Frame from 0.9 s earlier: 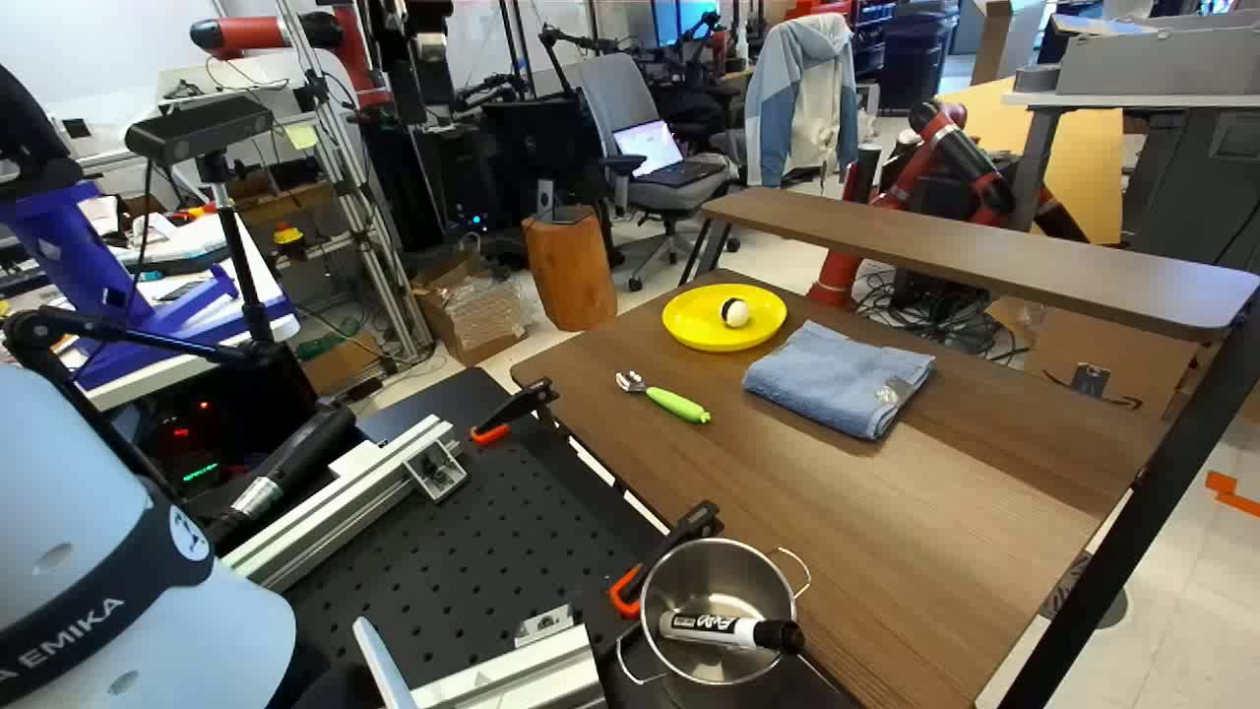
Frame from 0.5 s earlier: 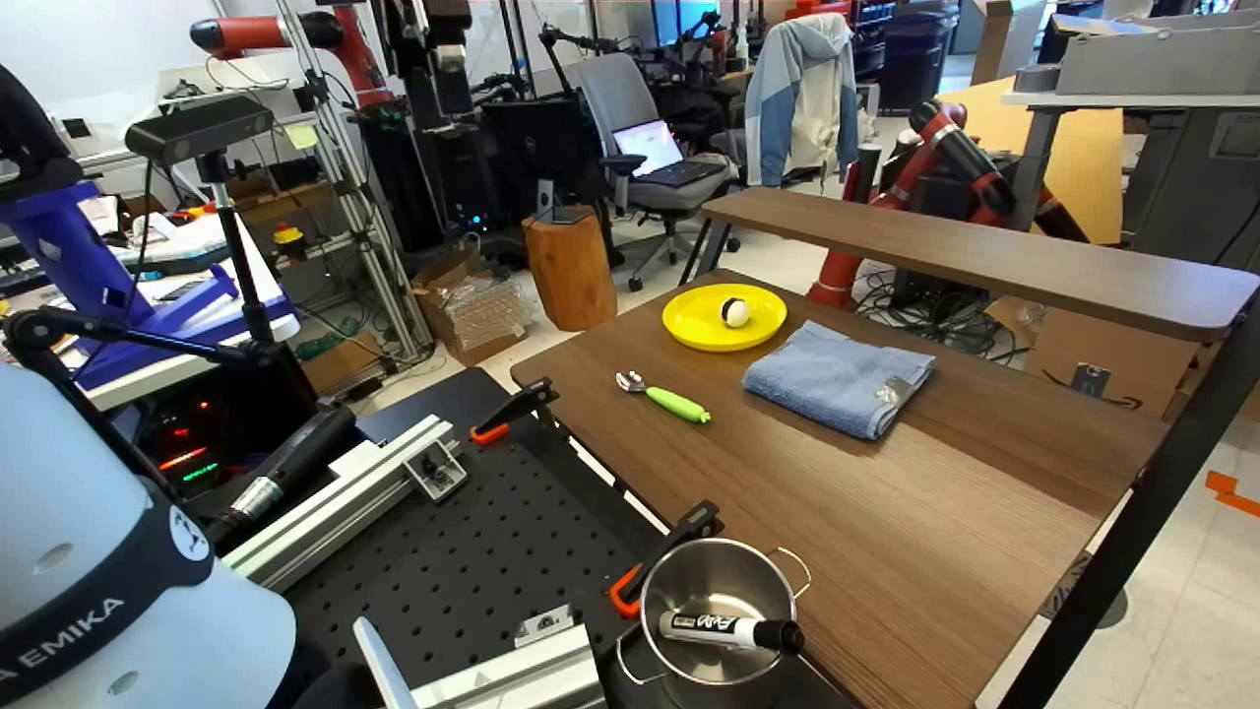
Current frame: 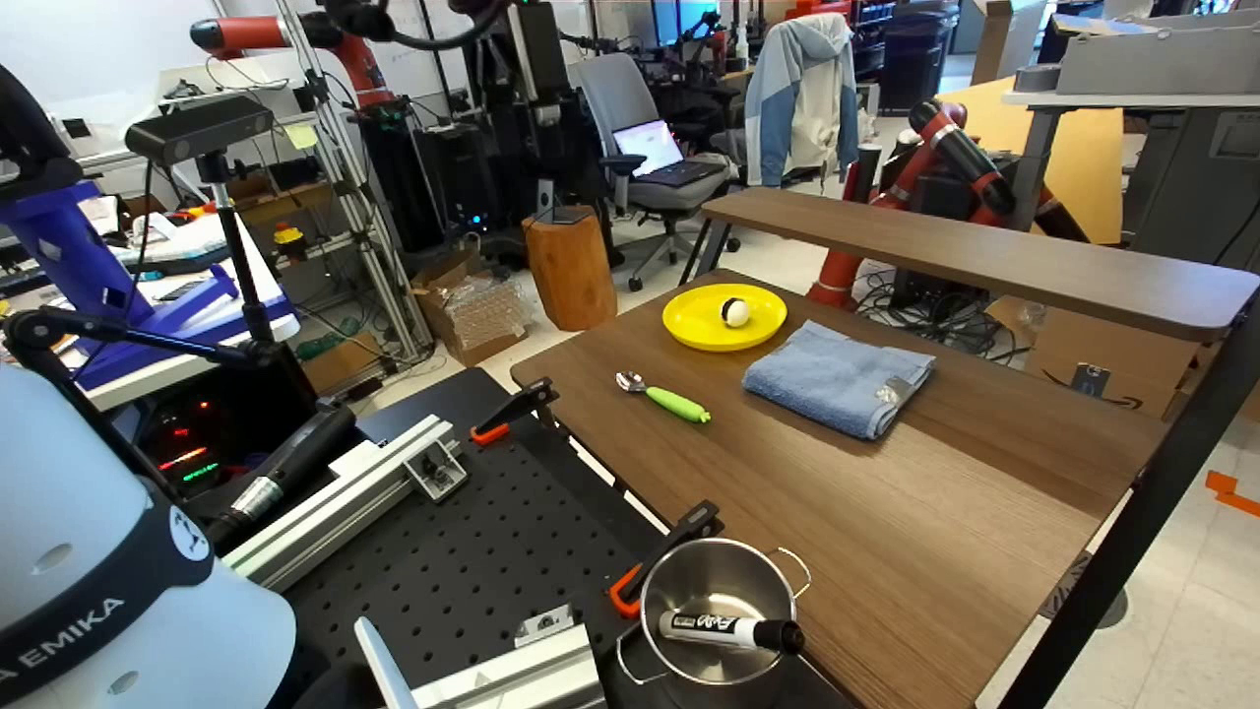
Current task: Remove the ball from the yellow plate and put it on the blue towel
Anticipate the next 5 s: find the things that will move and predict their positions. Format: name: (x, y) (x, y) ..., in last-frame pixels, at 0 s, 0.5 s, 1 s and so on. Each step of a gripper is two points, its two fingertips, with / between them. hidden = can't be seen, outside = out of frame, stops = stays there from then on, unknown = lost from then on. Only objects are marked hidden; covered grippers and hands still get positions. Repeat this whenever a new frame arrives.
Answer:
black and white ball: (734, 311) (734, 311) (734, 311) (734, 311) (734, 311) (734, 311) (736, 311) (734, 303) (754, 264) (813, 292) (831, 346)
gripper: (554, 155)/(516, 154) (644, 172)/(604, 160) (690, 221)/(658, 203) (726, 265)/(700, 244) (742, 289)/(722, 267) (753, 316)/(735, 294) (744, 324)/(735, 312) (739, 314)/(734, 309) (760, 280)/(753, 275) (834, 298)/(825, 292) (843, 369)/(835, 362)

